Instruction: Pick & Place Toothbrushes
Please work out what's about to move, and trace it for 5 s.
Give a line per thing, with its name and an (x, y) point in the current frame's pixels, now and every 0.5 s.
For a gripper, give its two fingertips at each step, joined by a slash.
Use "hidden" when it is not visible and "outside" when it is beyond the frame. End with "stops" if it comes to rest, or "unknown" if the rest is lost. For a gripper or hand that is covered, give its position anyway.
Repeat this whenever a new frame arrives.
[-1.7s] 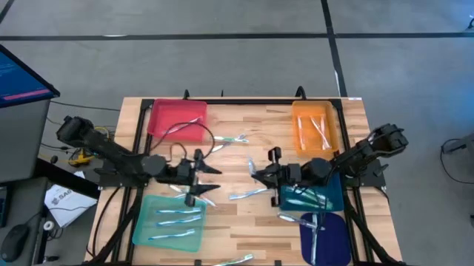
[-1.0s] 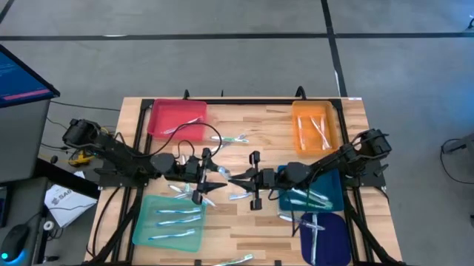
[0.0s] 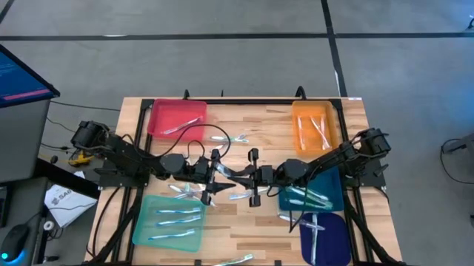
blue and white toothbrush: (224, 171) (225, 169) (216, 176) (201, 191) (192, 207) (183, 223) (179, 228) stops
robot's left gripper: (238, 175)/(236, 185) (238, 178)/(238, 179) (222, 180)/(222, 181) (180, 202)/(180, 203) (162, 226)/(162, 227) (160, 232)/(160, 233) (165, 226)/(164, 232) (174, 206)/(175, 218) (188, 161)/(193, 172) (203, 158)/(207, 166) (212, 160)/(213, 168)
robot's right gripper: (228, 176)/(228, 175) (228, 177)/(228, 173) (236, 195)/(234, 176) (249, 197)/(245, 178) (249, 197)/(245, 178) (249, 197)/(245, 178) (248, 197)/(245, 178) (248, 198)/(245, 179) (247, 196)/(245, 177) (243, 188)/(241, 171) (247, 157)/(246, 141)

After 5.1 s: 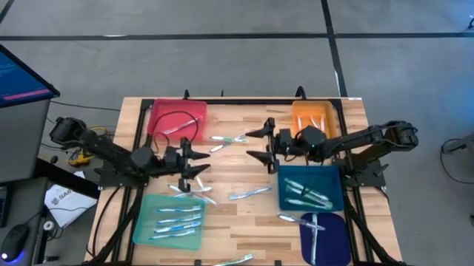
robot's left gripper: (210, 156)/(210, 165) (202, 151)/(202, 158) (206, 152)/(206, 158) (207, 155)/(207, 162) (208, 157)/(207, 163) (210, 164)/(210, 170) (214, 156)/(215, 161) (214, 145)/(215, 150) (214, 143)/(215, 148) (217, 146)/(218, 150) (221, 143)/(223, 147)
robot's right gripper: (247, 153)/(245, 136) (241, 159)/(239, 142) (240, 160)/(238, 144) (239, 161)/(238, 145) (239, 161)/(238, 145) (240, 172)/(239, 157) (241, 170)/(239, 154) (234, 156)/(234, 141) (233, 153)/(234, 139) (235, 159)/(234, 145) (236, 160)/(236, 146)

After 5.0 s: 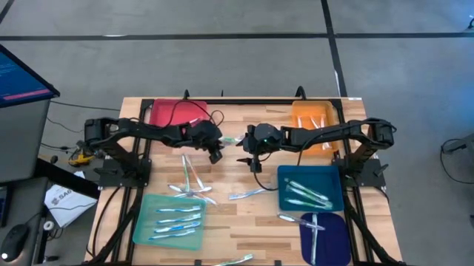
robot's left gripper: (221, 143)/(223, 147) (222, 145)/(224, 149) (221, 146)/(222, 150) (222, 147)/(223, 151) (224, 146)/(226, 150) (224, 147)/(226, 151) (227, 150)/(228, 154) (225, 156)/(225, 156) (225, 149)/(226, 150) (222, 143)/(224, 150) (220, 142)/(222, 149)

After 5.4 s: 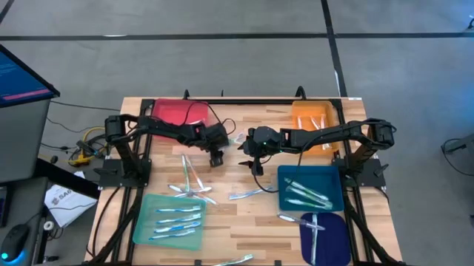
pink and white toothbrush: (227, 143) (227, 145) (221, 148) (210, 149) (201, 150) (196, 132) (188, 118) (184, 116) (185, 121) stops
green and white toothbrush: (227, 139) (227, 139) (223, 146) (218, 145) (214, 142) stops
robot's left gripper: (221, 147)/(222, 154) (221, 149)/(222, 153) (217, 160)/(217, 160) (202, 167)/(202, 167) (191, 163)/(191, 164) (189, 154)/(189, 155) (175, 117)/(175, 117) (177, 121)/(177, 121) (166, 109)/(173, 116) (180, 112)/(188, 122) (202, 137)/(204, 148)

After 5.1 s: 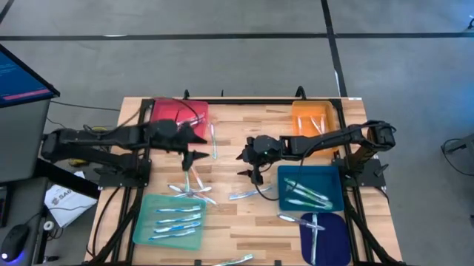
robot's left gripper: (207, 142)/(209, 154) (215, 155)/(210, 169) (207, 170)/(198, 184) (208, 171)/(199, 185) (209, 171)/(201, 185) (209, 170)/(201, 184) (209, 195)/(198, 209) stops
robot's right gripper: (237, 175)/(236, 161) (232, 194)/(227, 177) (231, 199)/(226, 181) (234, 211)/(228, 192) (276, 236)/(277, 222) (295, 249)/(299, 233) (299, 247)/(303, 232) (298, 242)/(303, 227) (300, 235)/(306, 221) (298, 231)/(304, 218) (292, 227)/(298, 214)

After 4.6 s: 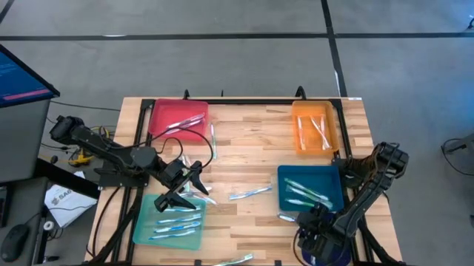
pink and white toothbrush: (301, 222) (301, 222) (301, 222) (301, 222) (299, 222) (299, 222) (299, 220) (285, 214) (268, 210) (254, 207) (246, 205)
robot's left gripper: (208, 195)/(196, 209) (208, 195)/(196, 209) (208, 195)/(196, 209) (208, 195)/(196, 209) (208, 195)/(196, 209) (208, 195)/(196, 209) (208, 196)/(196, 209) (213, 190)/(206, 204) (229, 197)/(224, 209) (243, 194)/(240, 206) (243, 195)/(240, 207)
robot's right gripper: (297, 231)/(303, 219) (291, 225)/(296, 212) (296, 230)/(301, 217) (296, 228)/(301, 215) (295, 228)/(299, 217) (297, 224)/(298, 223) (300, 219)/(300, 218) (288, 218)/(289, 218) (265, 200)/(265, 199) (258, 205)/(258, 204) (254, 201)/(254, 201)

